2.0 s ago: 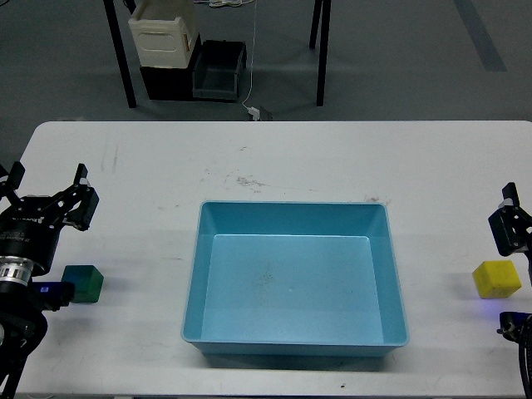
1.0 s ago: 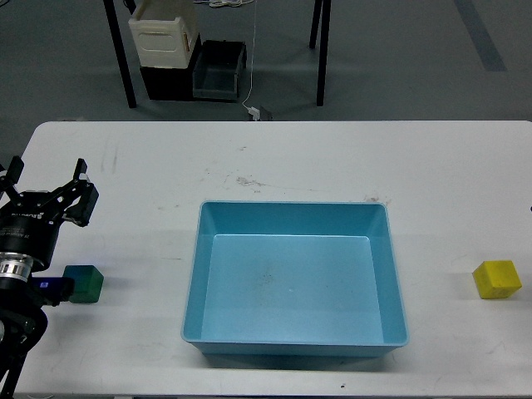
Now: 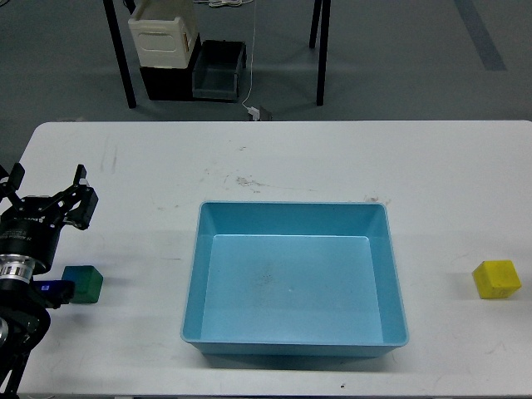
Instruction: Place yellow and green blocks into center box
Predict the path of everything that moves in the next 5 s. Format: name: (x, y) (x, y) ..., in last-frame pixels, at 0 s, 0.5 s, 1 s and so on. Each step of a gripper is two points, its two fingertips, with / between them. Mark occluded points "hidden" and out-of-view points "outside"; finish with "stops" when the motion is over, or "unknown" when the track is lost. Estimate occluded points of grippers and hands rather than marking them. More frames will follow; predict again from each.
yellow block: (497, 279) (497, 279) (497, 279) (497, 279) (497, 279) (496, 279) (496, 279) (499, 222) (504, 100) (396, 144) (329, 241)
left gripper: (18, 165)/(81, 166) (20, 165)/(82, 166) (22, 167)/(83, 168) (26, 168)/(86, 169) (28, 168)/(88, 170) (30, 168)/(89, 170) (31, 169)/(90, 170) (31, 168)/(90, 169) (30, 168)/(90, 169) (26, 165)/(86, 165) (23, 160)/(83, 160)
right gripper: outside (519, 265)/(530, 243) (504, 272)/(529, 254) (502, 273)/(520, 265) (496, 274)/(509, 273) (490, 275)/(502, 272) (484, 275)/(496, 271) (486, 220)/(500, 217) (492, 103)/(508, 98) (379, 159)/(399, 121) (318, 256)/(324, 220)

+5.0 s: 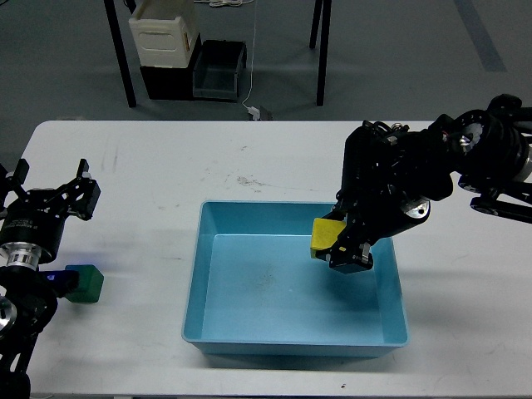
yellow block: (329, 239) (323, 278) (327, 283) stops
green block: (81, 283) (81, 283) (81, 283) (81, 283) (81, 283) (81, 283) (81, 283) (81, 283) (81, 283) (92, 284) (88, 257)
left gripper: (23, 160)/(83, 160) (19, 144)/(81, 147) (0, 112)/(50, 112) outside outside (52, 158)/(87, 181) (48, 208)/(80, 236) (42, 262)/(72, 296) (62, 273)/(90, 307) (84, 272)/(108, 303) (82, 241)/(104, 268)
right gripper: (318, 254)/(324, 219) (310, 283)/(316, 244) (256, 202)/(282, 167) (259, 1)/(287, 1) (442, 0)/(484, 0) (522, 107)/(529, 84) outside outside outside outside outside

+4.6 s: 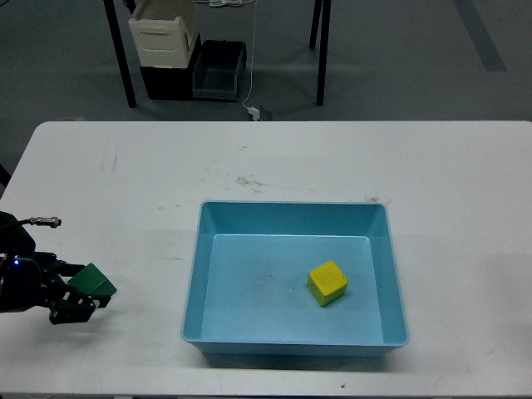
green block: (92, 284) (87, 246) (81, 207) (148, 169) (241, 207) (264, 260) (261, 276) (258, 288) stops
left gripper: (86, 269)/(109, 300) (80, 230)/(102, 256) (74, 190)/(95, 211) (141, 149)/(160, 172) (242, 185)/(255, 214) (283, 222)/(290, 250) (304, 196)/(310, 211) (284, 128)/(296, 147) (158, 15)/(196, 68) (73, 63)/(136, 100) (46, 128)/(111, 144)
right gripper: outside outside outside outside outside outside outside outside (484, 94)/(530, 65) (479, 129)/(530, 123) (485, 176)/(530, 171)

